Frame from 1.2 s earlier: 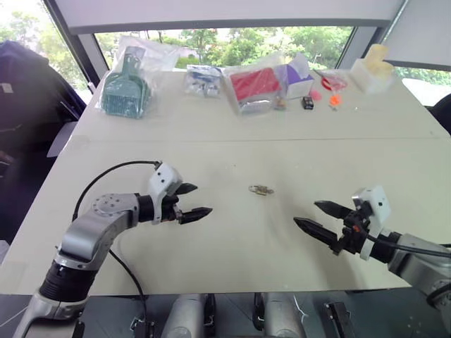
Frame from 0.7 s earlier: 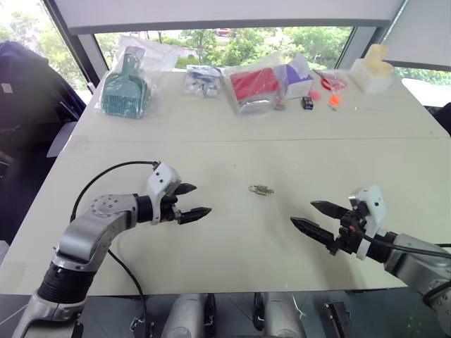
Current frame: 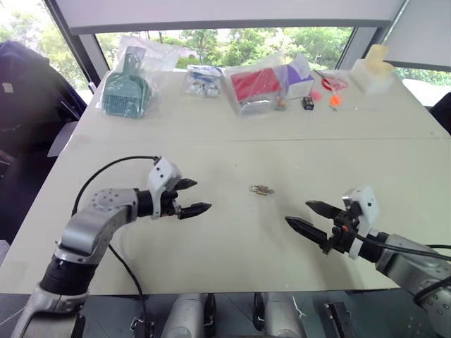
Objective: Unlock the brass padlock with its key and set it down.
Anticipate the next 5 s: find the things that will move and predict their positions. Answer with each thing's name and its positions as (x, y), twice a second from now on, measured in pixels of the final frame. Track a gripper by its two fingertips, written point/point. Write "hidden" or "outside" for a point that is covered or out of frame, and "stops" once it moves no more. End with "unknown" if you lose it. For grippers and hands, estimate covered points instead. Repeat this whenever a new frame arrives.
brass padlock: (259, 189) (261, 190) (264, 190) (262, 185) (263, 157) (266, 151) (264, 146) (263, 144) (264, 143) (270, 141) (275, 145)
small silver key: (270, 192) (272, 192) (275, 192) (273, 187) (275, 157) (279, 150) (279, 144) (278, 142) (279, 141) (286, 139) (292, 143)
left gripper: (198, 182)/(212, 205) (233, 178)/(240, 203) (270, 180)/(269, 207) (268, 182)/(269, 191) (269, 154)/(271, 163) (273, 144)/(275, 157) (272, 138)/(274, 151) (272, 136)/(272, 149) (273, 135)/(272, 148) (279, 133)/(277, 148) (286, 136)/(281, 153)
right gripper: (285, 217)/(305, 203) (285, 213)/(308, 201) (288, 208)/(314, 201) (284, 198)/(305, 191) (280, 165)/(278, 155) (276, 147)/(275, 138) (276, 144)/(275, 135) (277, 142)/(276, 131) (277, 143)/(277, 133) (276, 146)/(275, 140) (274, 148)/(273, 141)

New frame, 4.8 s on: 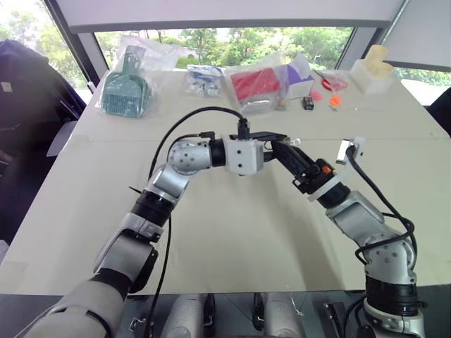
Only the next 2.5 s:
small silver key: (293, 142) (291, 143) (290, 145) (288, 146) (286, 146) (284, 146)
left gripper: (288, 136)/(281, 153) (285, 137)/(282, 154) (260, 123)/(267, 148) (254, 117)/(265, 146) (258, 118)/(266, 147) (262, 114)/(266, 146)

